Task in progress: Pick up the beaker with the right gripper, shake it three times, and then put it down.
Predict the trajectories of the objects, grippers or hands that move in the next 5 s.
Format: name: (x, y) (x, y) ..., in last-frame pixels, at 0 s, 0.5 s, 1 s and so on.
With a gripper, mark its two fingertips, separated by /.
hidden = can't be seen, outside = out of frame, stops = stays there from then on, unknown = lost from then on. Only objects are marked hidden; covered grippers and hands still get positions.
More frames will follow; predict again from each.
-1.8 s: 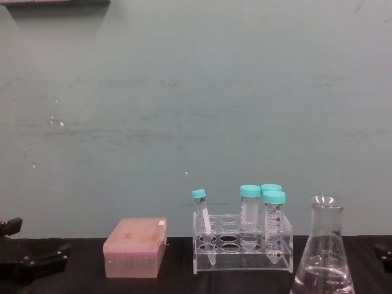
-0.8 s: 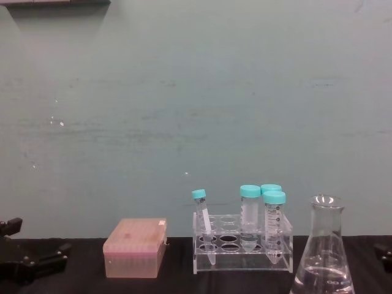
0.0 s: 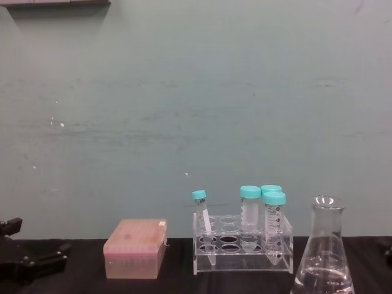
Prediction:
glass conical flask with clear liquid: (324, 257) (324, 257) (324, 257) (324, 257) (324, 257) (324, 257) (324, 257) (324, 257) (326, 256) (333, 241) (315, 221)
robot's right gripper: (381, 256)/outside (387, 153)/outside (352, 195)/(389, 176) (328, 228)/(364, 209) (307, 235)/(344, 216) (300, 233)/(338, 216) (300, 233)/(338, 216) (307, 229)/(330, 219) (310, 228)/(328, 220) (318, 202)/(336, 195) (322, 173)/(338, 179)

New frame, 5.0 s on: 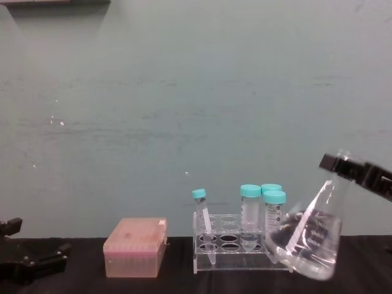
glass conical flask with clear liquid: (315, 221) (310, 221) (332, 225) (341, 216) (351, 207) (355, 208) (352, 222) (349, 236) (339, 236) (328, 224) (329, 213)
robot's right gripper: (322, 173)/(338, 179) (333, 168)/(341, 187) (325, 177)/(342, 180) (343, 198)/(353, 174) (343, 189)/(355, 166) (330, 171)/(349, 163) (328, 197)/(347, 193) (327, 197)/(346, 191) (328, 197)/(346, 191) (331, 158)/(343, 172) (343, 161)/(352, 180)

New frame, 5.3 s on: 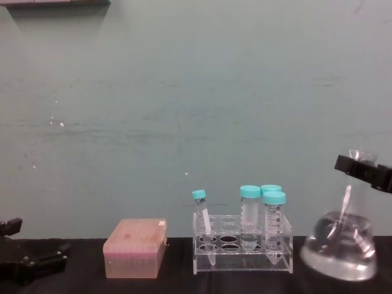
glass conical flask with clear liquid: (345, 221) (391, 187) (391, 183) (377, 204) (362, 226) (354, 228) (347, 225) (338, 215) (327, 201) (349, 201) (382, 191)
robot's right gripper: (338, 173)/(355, 176) (358, 184)/(369, 161) (359, 182)/(369, 157) (343, 171)/(360, 159) (341, 187)/(359, 182) (340, 187)/(359, 182) (341, 187)/(359, 182) (350, 139)/(359, 157) (358, 145)/(362, 169) (343, 162)/(359, 161) (348, 183)/(360, 159)

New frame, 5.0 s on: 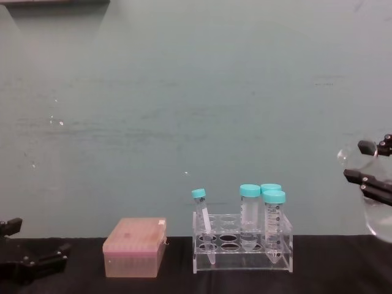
glass conical flask with clear liquid: (382, 191) (358, 200) (342, 218) (344, 226) (343, 225) (342, 227) (340, 232) (336, 223) (334, 233) (333, 244) (330, 250)
robot's right gripper: (348, 183)/(360, 159) (334, 166)/(349, 152) (325, 175)/(342, 169) (325, 181)/(341, 175) (325, 181)/(342, 174) (325, 181)/(341, 175) (326, 186)/(342, 183) (321, 179)/(338, 176) (317, 184)/(334, 181) (318, 201)/(335, 198) (312, 212)/(329, 208)

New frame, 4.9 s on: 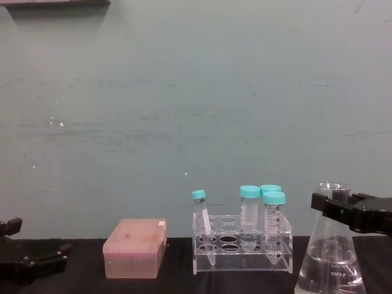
glass conical flask with clear liquid: (331, 249) (326, 252) (323, 255) (320, 257) stops
robot's right gripper: (314, 210)/(331, 206) (306, 216)/(323, 211) (303, 221)/(320, 215) (301, 226)/(317, 219) (301, 224)/(318, 218) (299, 225)/(316, 218) (298, 226)/(315, 220) (300, 227)/(317, 221) (300, 229)/(317, 223) (301, 229)/(318, 223) (294, 233)/(324, 223)

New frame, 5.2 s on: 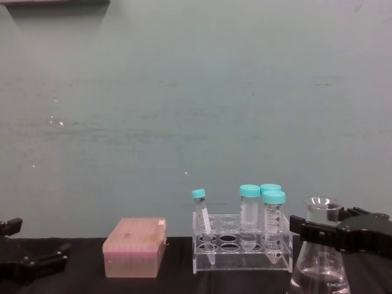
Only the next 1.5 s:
robot's right gripper: (291, 234)/(327, 222) (291, 230)/(328, 217) (307, 169)/(345, 162) (363, 170)/outside

